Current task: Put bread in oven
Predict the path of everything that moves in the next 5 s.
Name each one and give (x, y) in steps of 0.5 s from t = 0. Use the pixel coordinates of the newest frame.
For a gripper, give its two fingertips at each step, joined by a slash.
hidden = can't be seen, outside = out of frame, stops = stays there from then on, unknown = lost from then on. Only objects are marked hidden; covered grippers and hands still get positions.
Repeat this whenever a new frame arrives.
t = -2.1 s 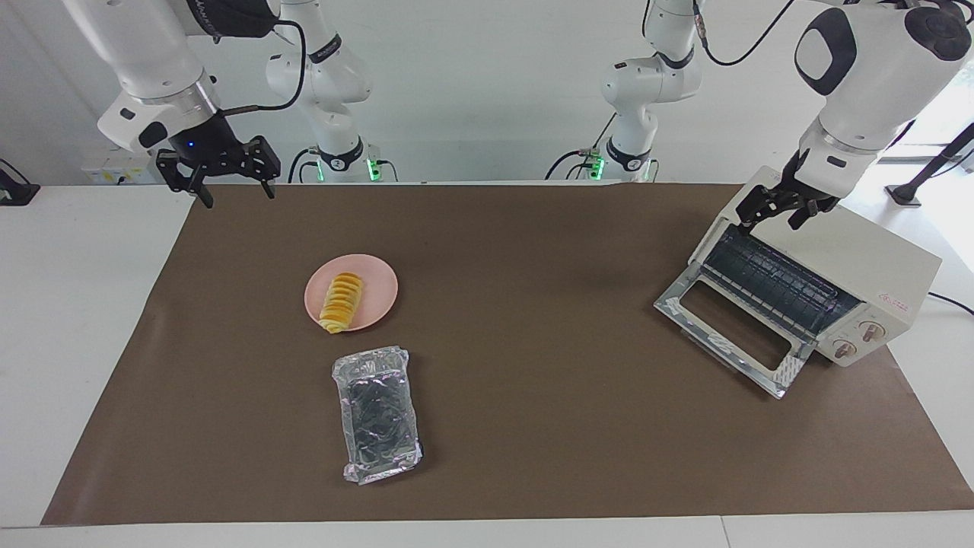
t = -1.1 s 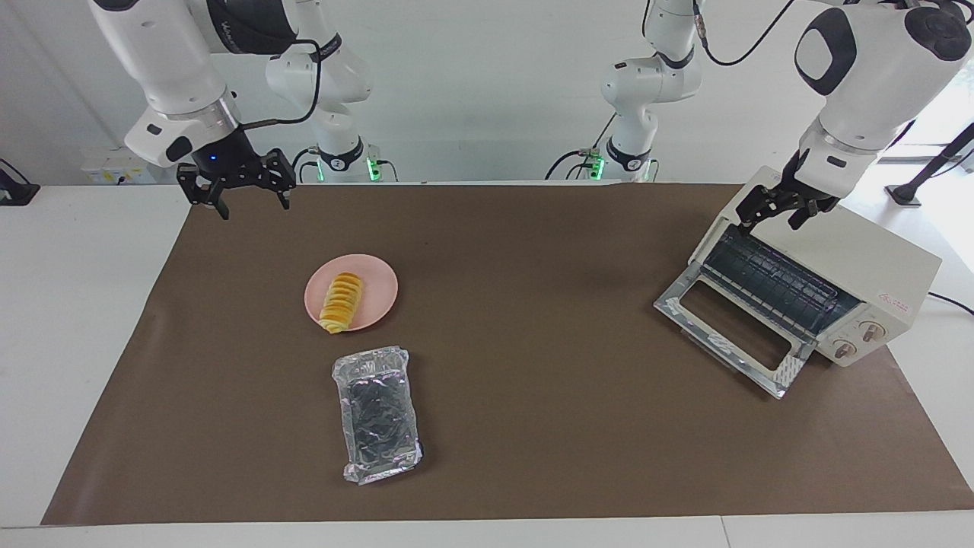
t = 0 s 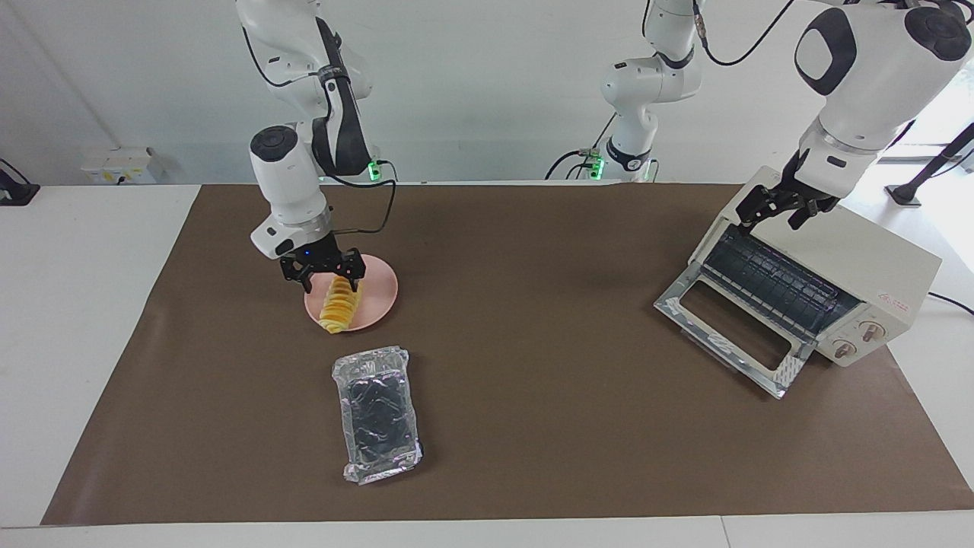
yellow ridged bread: (341, 301) (341, 301) (341, 301) (341, 302) (339, 304) (332, 317) (342, 354) (367, 398) (376, 415) (376, 423) (370, 429)
robot's right gripper: (315, 293)/(357, 292) (318, 301)/(359, 300) (320, 308)/(360, 307) (332, 314)/(350, 313) (335, 312)/(343, 312) (326, 321)/(332, 320) (338, 367)/(345, 366) (363, 405)/(370, 403) (371, 426)/(378, 424) (366, 429)/(389, 422) (344, 424)/(392, 411)

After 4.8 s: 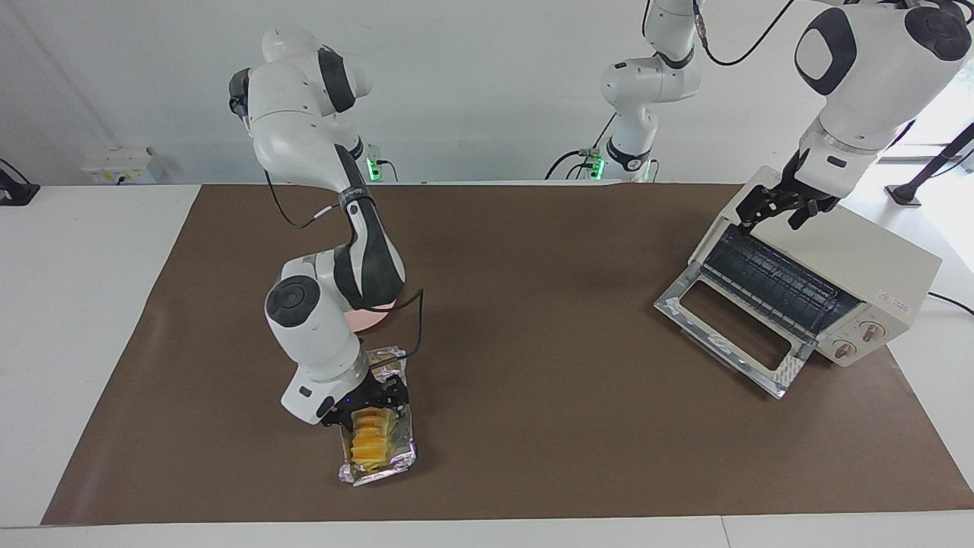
yellow ridged bread: (370, 431) (370, 427) (370, 426) (366, 426) (370, 420) (397, 377) (499, 330) (554, 307) stops
aluminium foil tray: (376, 416) (376, 416) (376, 416) (373, 417) (379, 412) (411, 369) (512, 321) (564, 300) stops
robot's right gripper: (349, 426)/(394, 414) (326, 422)/(376, 409) (318, 434)/(364, 421) (337, 429)/(354, 424) (346, 426)/(346, 426) (374, 380)/(374, 380) (493, 321)/(494, 321) (535, 307)/(536, 307) (531, 305)/(536, 304) (499, 298)/(539, 294) (381, 311)/(431, 306)

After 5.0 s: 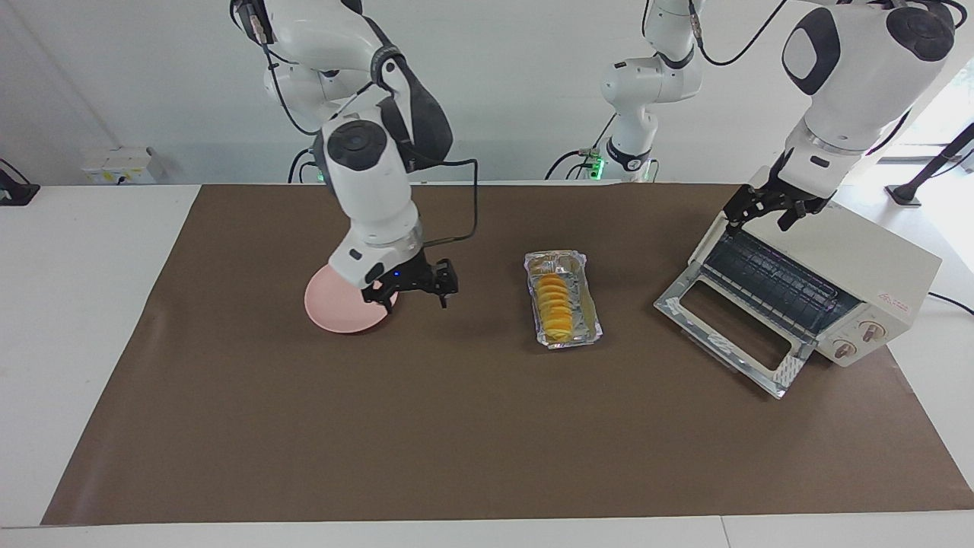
yellow ridged bread: (555, 307) (555, 307) (555, 307) (555, 307) (555, 307) (555, 307) (555, 307) (555, 307) (555, 307) (564, 314) (605, 325)
aluminium foil tray: (562, 300) (562, 300) (562, 300) (562, 300) (562, 300) (562, 300) (562, 300) (562, 300) (562, 300) (573, 306) (616, 316)
robot's left gripper: (735, 232)/(783, 226) (699, 232)/(749, 229) (600, 233)/(650, 231) (534, 266)/(580, 263) (511, 275)/(555, 274) (512, 288)/(552, 288) (517, 293)/(551, 293) (521, 293)/(545, 293) (533, 293)/(534, 293) (546, 300)/(547, 300) (582, 307)/(583, 307)
robot's right gripper: (392, 310)/(441, 305) (292, 312)/(345, 300) (257, 252)/(312, 241) (239, 200)/(294, 192) stops

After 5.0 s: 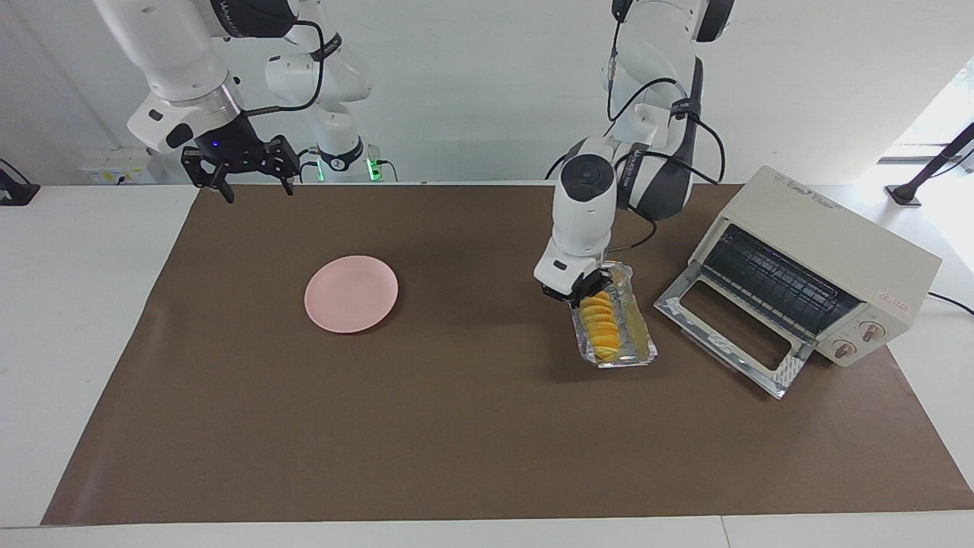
yellow ridged bread: (600, 324) (670, 330) (724, 328) (756, 320) (767, 312) (769, 307) (772, 301) (777, 294) (775, 289) stops
aluminium foil tray: (610, 315) (678, 321) (732, 319) (763, 311) (773, 303) (775, 299) (778, 294) (782, 288) (779, 285) stops
robot's left gripper: (576, 306)/(577, 306) (655, 319)/(656, 319) (699, 321)/(700, 321) (731, 318)/(731, 317) (746, 314)/(747, 314) (750, 311)/(750, 311) (752, 307)/(753, 306) (761, 296)/(762, 295) (755, 291)/(756, 290) stops

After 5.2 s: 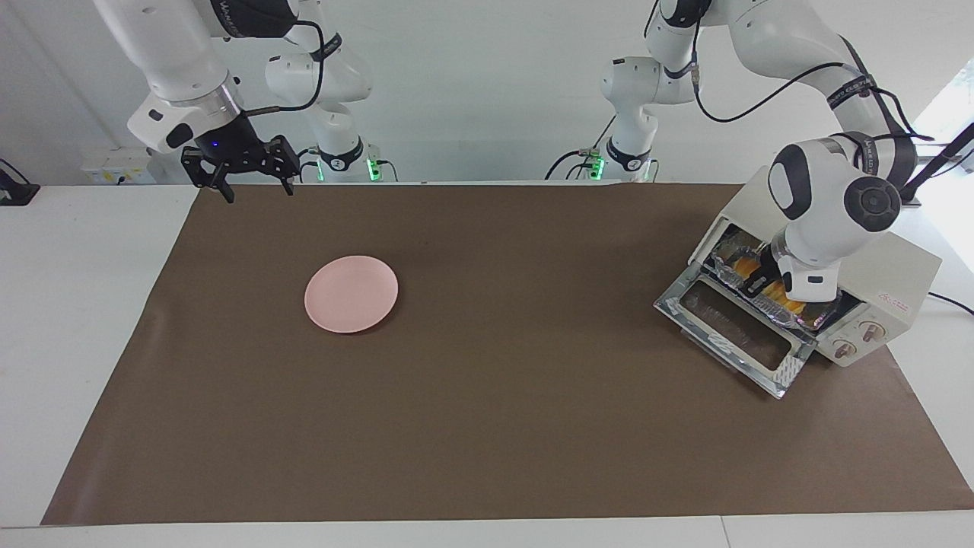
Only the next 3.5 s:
robot's left gripper: (748, 290)/(759, 278) (745, 297)/(774, 269) (755, 293)/(792, 270) (791, 244)/(835, 228) (780, 210)/(827, 202) (766, 213)/(816, 207) (756, 216)/(806, 212) (726, 219)/(778, 217)

